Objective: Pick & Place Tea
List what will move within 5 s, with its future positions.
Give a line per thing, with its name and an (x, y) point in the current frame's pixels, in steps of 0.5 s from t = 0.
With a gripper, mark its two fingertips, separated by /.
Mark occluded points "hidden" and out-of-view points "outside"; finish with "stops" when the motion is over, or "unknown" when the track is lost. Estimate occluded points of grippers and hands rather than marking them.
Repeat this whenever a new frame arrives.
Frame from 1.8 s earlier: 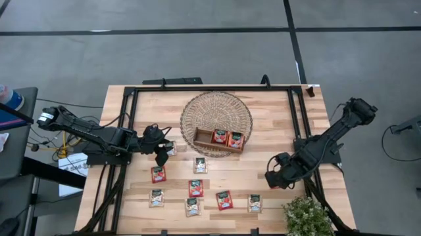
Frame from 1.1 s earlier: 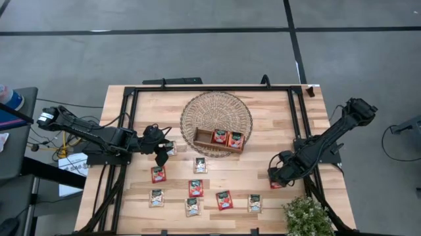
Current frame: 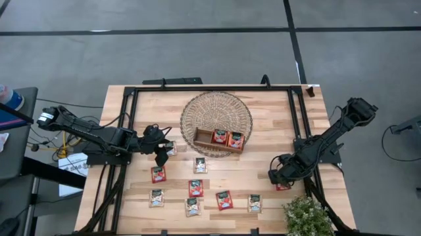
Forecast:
red tea bag 1: (282, 182) (283, 182) hidden (232, 140) hidden hidden hidden hidden hidden hidden hidden
robot's right gripper: (284, 182)/(286, 181) (284, 181)/(284, 181) (264, 168)/(264, 168) (236, 137)/(236, 137) (218, 124)/(218, 124) (220, 127)/(220, 127) (220, 129)/(220, 129) (220, 130)/(220, 130) stops

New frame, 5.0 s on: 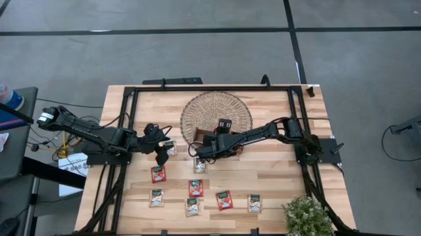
robot's right gripper: (220, 133)/(221, 128) (222, 126)/(223, 122) (226, 151)/(227, 147) (234, 188)/(233, 184) (229, 196)/(228, 191) (224, 196)/(222, 186) (223, 195)/(220, 187) (224, 196)/(221, 188) (224, 195)/(222, 188) (223, 192)/(223, 191) (222, 185)/(222, 185)

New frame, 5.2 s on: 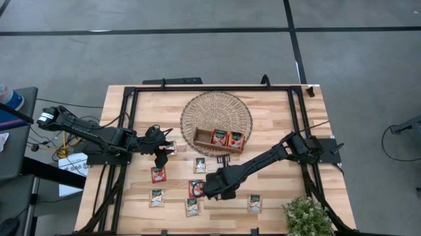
robot's right gripper: (223, 174)/(223, 174) (219, 145)/(219, 145) (222, 130)/(222, 130) (220, 132)/(220, 132) (223, 132)/(223, 132) (222, 133)/(222, 133) (220, 132)/(220, 132) (220, 132)/(220, 132) (220, 134)/(220, 134) (220, 135)/(220, 133) (220, 133)/(220, 128)

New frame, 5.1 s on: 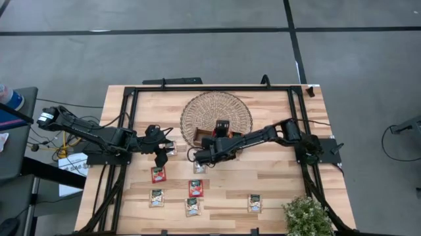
robot's left gripper: (172, 142)/(174, 149) (171, 144)/(174, 150) (172, 146)/(174, 153) (178, 156)/(179, 162) (193, 171)/(195, 179) (192, 175)/(192, 183) (193, 178)/(194, 186) stops
robot's right gripper: (219, 131)/(220, 126) (227, 122)/(228, 117) (250, 147)/(250, 147) (273, 179)/(273, 179) (273, 184)/(273, 184) (274, 187)/(274, 187) (269, 184)/(269, 184) (267, 173)/(267, 172) (261, 167)/(261, 167) (257, 169)/(257, 169) (253, 163)/(253, 163)

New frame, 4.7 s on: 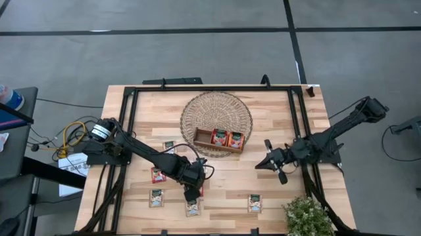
robot's right gripper: (255, 168)/(255, 168) (253, 161)/(253, 161) (256, 152)/(256, 152) (259, 148)/(259, 148) stops

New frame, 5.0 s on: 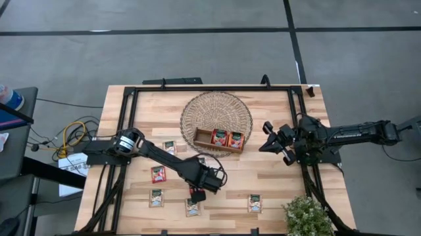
robot's left gripper: (195, 180)/(195, 180) (204, 169)/(204, 169) (206, 155)/(206, 155) (208, 149)/(208, 149) (207, 149)/(207, 149) (204, 154)/(204, 154) (206, 153)/(206, 153) (207, 151)/(207, 151) stops
robot's right gripper: (259, 150)/(259, 150) (259, 148)/(259, 148) (244, 154)/(242, 152) (224, 157)/(220, 150) (215, 156)/(212, 150) (217, 155)/(213, 149) (216, 155)/(212, 149) (216, 156)/(212, 150) (216, 156)/(212, 150) (215, 153)/(213, 151) (214, 152)/(214, 152)

